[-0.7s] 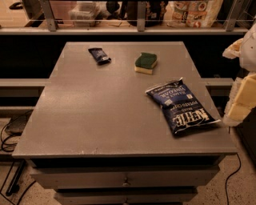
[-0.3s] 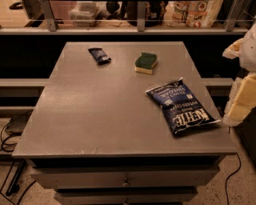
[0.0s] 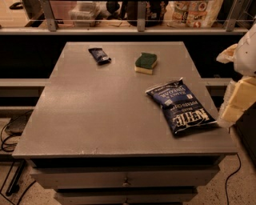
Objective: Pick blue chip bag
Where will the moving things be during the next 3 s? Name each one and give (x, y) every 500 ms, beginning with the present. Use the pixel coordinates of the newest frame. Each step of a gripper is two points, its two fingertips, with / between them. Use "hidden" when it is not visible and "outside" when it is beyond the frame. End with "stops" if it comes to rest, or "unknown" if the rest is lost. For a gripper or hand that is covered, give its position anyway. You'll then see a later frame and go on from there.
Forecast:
blue chip bag: (181, 105) (181, 105) (181, 105) (180, 105) (178, 102) (175, 90) (163, 76)
robot gripper: (221, 124)/(217, 60) (203, 127)/(206, 70) (190, 128)/(198, 76) (180, 126)/(190, 82) (172, 118)/(180, 91) (169, 96)/(173, 83) (162, 77)/(165, 66)

